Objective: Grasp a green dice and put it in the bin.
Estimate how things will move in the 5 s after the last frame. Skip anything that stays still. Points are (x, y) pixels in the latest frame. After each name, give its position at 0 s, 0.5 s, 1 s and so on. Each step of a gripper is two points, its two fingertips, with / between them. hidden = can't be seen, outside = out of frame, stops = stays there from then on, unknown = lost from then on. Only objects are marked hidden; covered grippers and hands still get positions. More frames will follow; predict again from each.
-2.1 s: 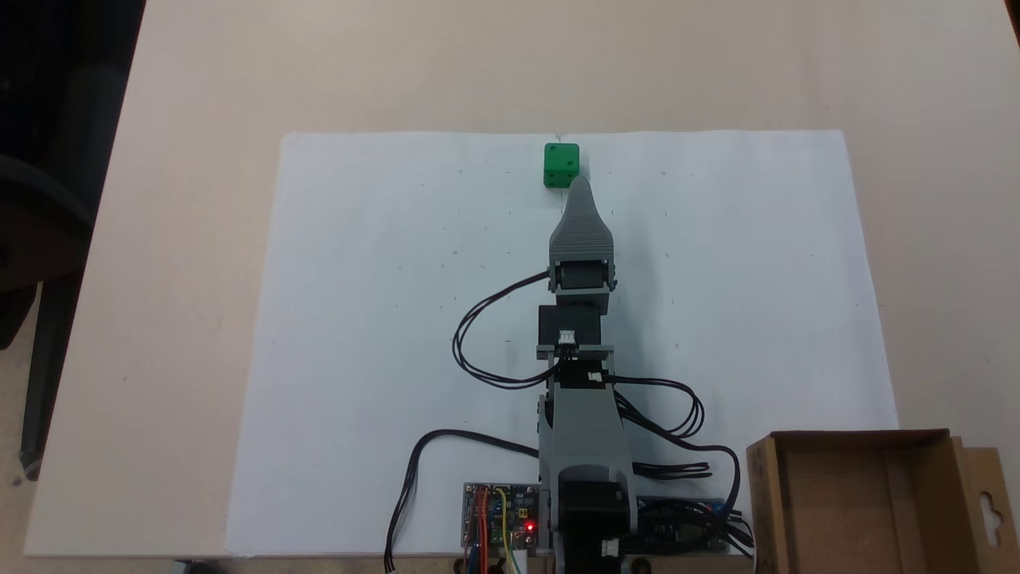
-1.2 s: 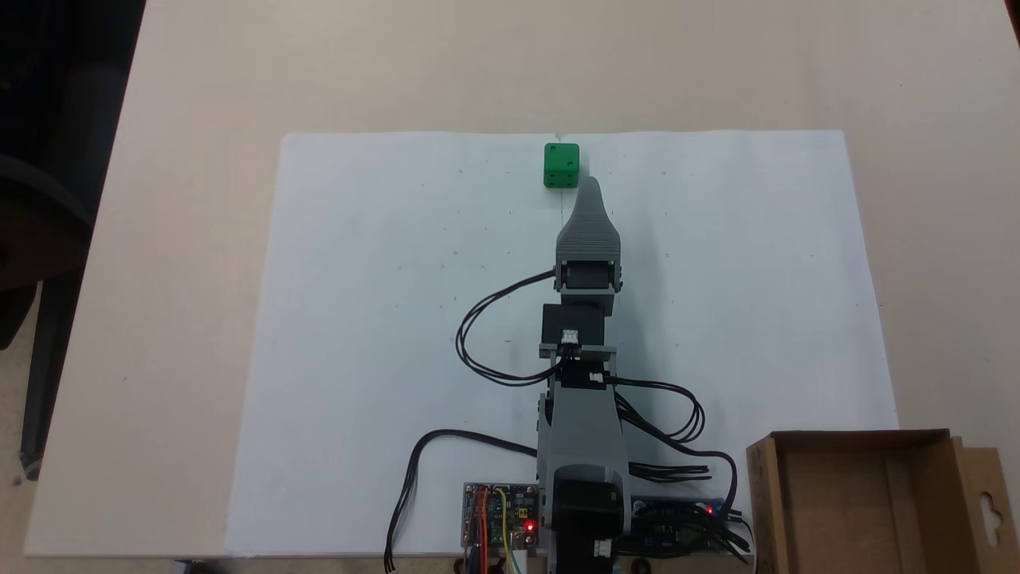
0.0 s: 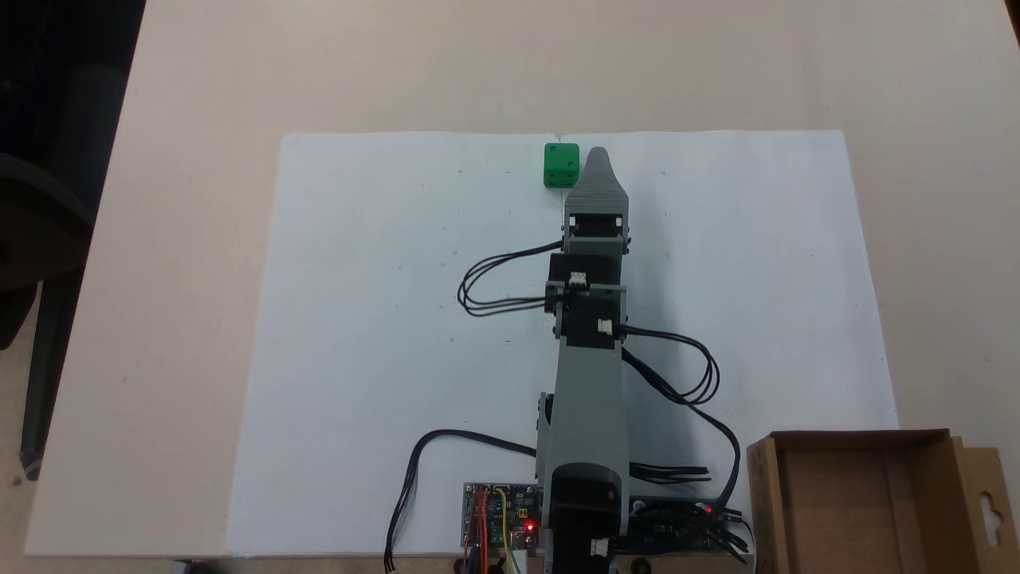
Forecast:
gripper: (598, 141)/(592, 184) (593, 127)/(589, 183) (582, 115)/(580, 168) (576, 100)/(571, 149) (571, 112)/(566, 158) (561, 125)/(558, 168) (557, 130)/(553, 173) (557, 130)/(553, 173) (559, 133)/(555, 175) (560, 133)/(556, 175) (560, 144)/(557, 176)

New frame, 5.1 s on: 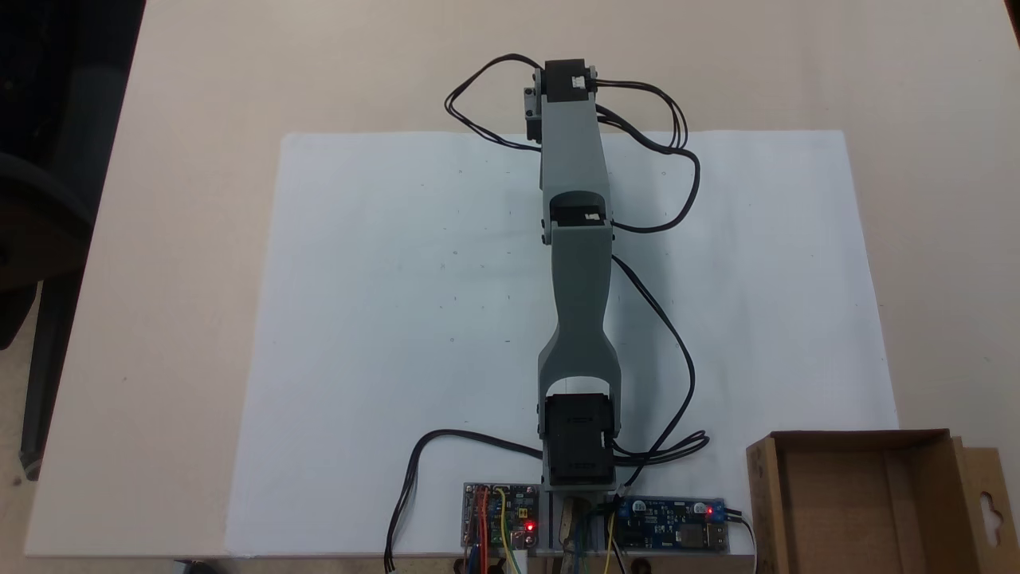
gripper: (560, 144)/(557, 176) (559, 156)/(557, 179) (586, 134)/(582, 158) (730, 103)/(713, 129) (900, 215)/(866, 235) (970, 381)/(929, 393) (937, 472)/(900, 481) (922, 484)/(864, 498) (987, 470)/(919, 491) (997, 198)/(937, 247) (761, 74)/(726, 130)

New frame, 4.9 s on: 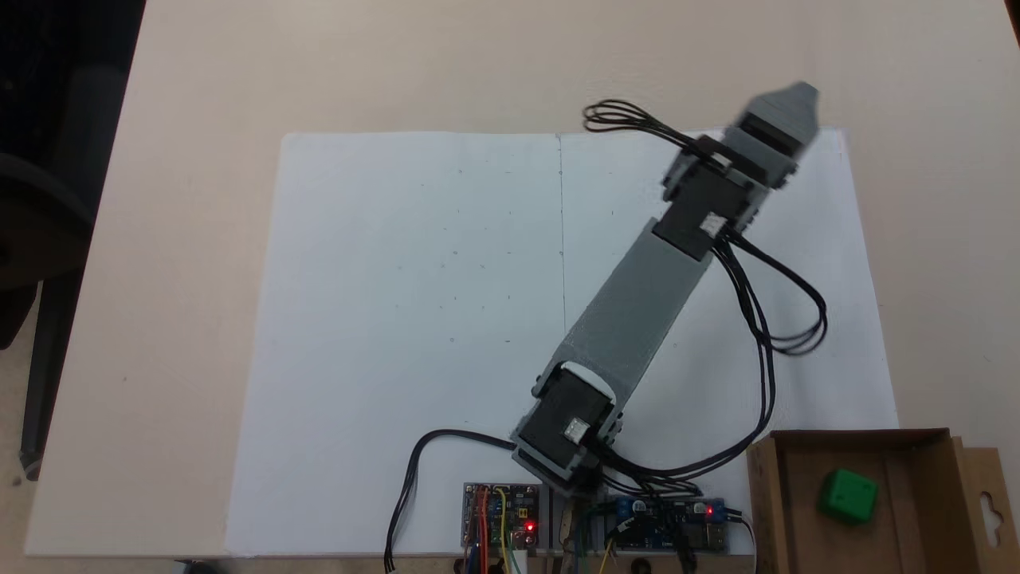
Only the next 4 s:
gripper: (811, 76)/(772, 132) (617, 150)/(601, 203) (607, 184)/(594, 233) (592, 199)/(582, 242) (592, 201)/(583, 237) (593, 195)/(585, 229) (599, 189)/(591, 220) stops

